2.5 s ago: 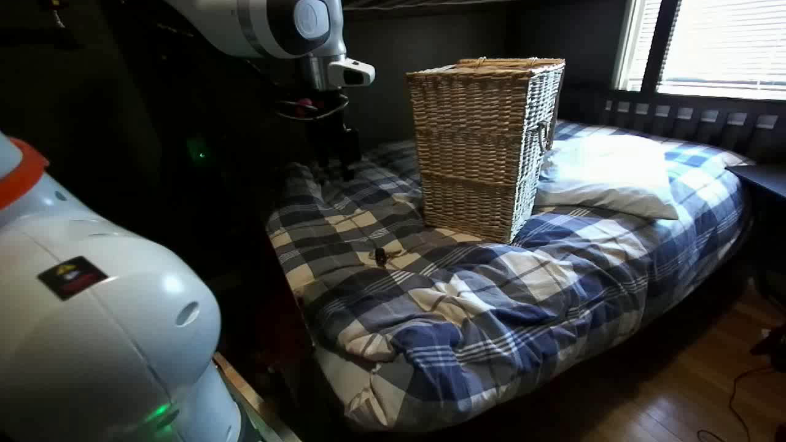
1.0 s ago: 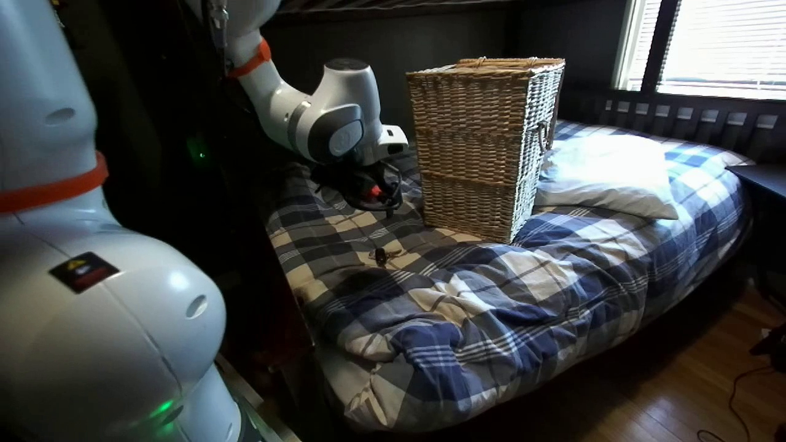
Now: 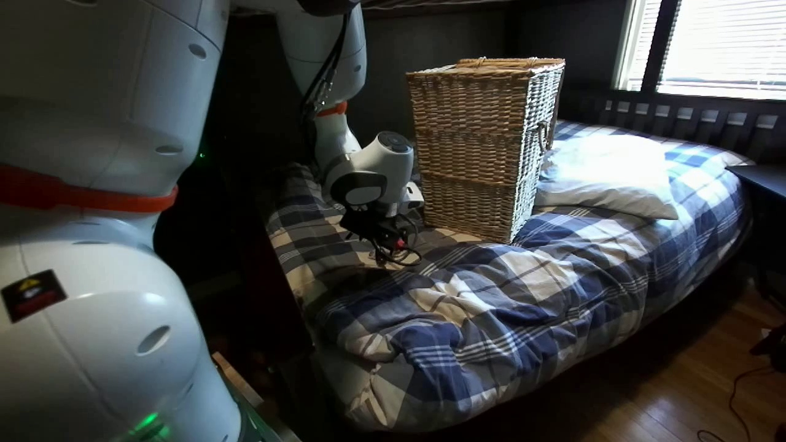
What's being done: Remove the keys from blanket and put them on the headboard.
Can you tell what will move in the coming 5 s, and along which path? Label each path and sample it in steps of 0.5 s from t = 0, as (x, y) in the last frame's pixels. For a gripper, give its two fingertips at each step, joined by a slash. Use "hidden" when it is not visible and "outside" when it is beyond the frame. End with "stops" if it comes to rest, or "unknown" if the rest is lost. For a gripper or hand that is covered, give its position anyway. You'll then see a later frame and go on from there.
black keys: (382, 257) (382, 257) (382, 257) (382, 257) (382, 257) (381, 257) (380, 257) (380, 258) (383, 247) (375, 204) (333, 188)
gripper: (392, 253)/(364, 240) (394, 251)/(366, 238) (398, 251)/(375, 242) (394, 249)/(378, 244) (393, 255)/(380, 252) (395, 256)/(384, 253) (390, 254)/(387, 253) (387, 256)/(386, 255) (389, 227)/(388, 227) (380, 181)/(379, 181) (332, 164)/(331, 164)

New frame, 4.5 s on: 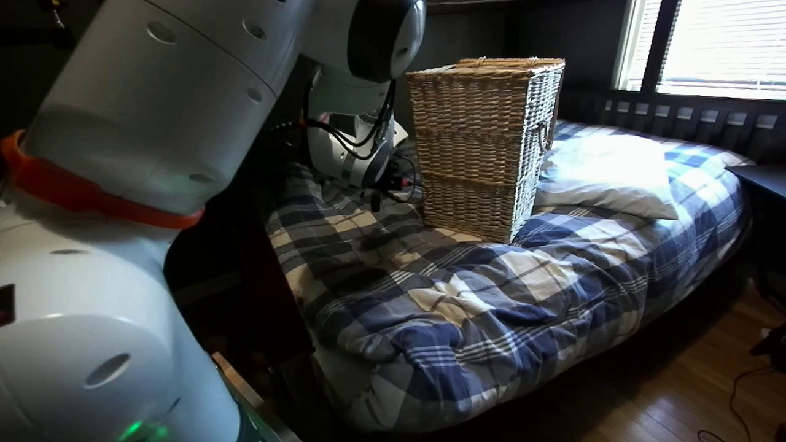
black keys: (375, 201) (331, 189) (301, 199) (281, 200) (264, 192) (249, 191) (249, 205) (246, 214) stops
gripper: (378, 179)/(377, 179) (328, 165)/(327, 165) (299, 178)/(298, 178) (284, 176)/(283, 176) (267, 175)/(266, 174) (254, 173)/(253, 173) (255, 190)/(254, 190) (251, 201)/(249, 201) (254, 204)/(253, 204) (252, 205)/(251, 205) (254, 208)/(246, 203)

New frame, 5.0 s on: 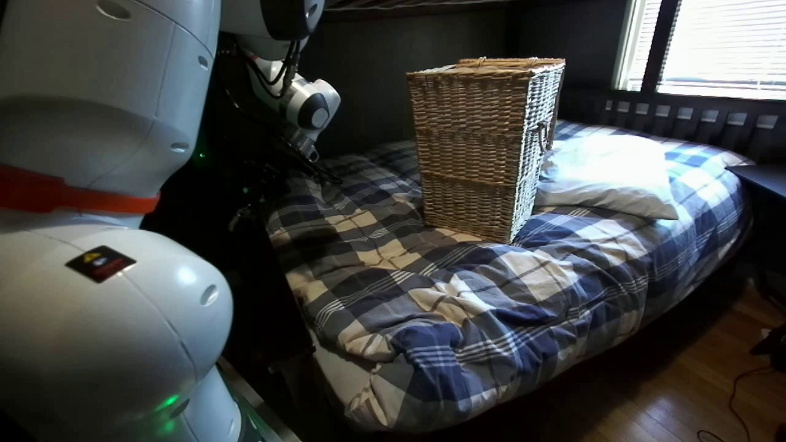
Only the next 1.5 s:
gripper: (254, 208)/(246, 203) (263, 208)/(236, 192) (276, 201)/(245, 183) (288, 171)/(253, 157)

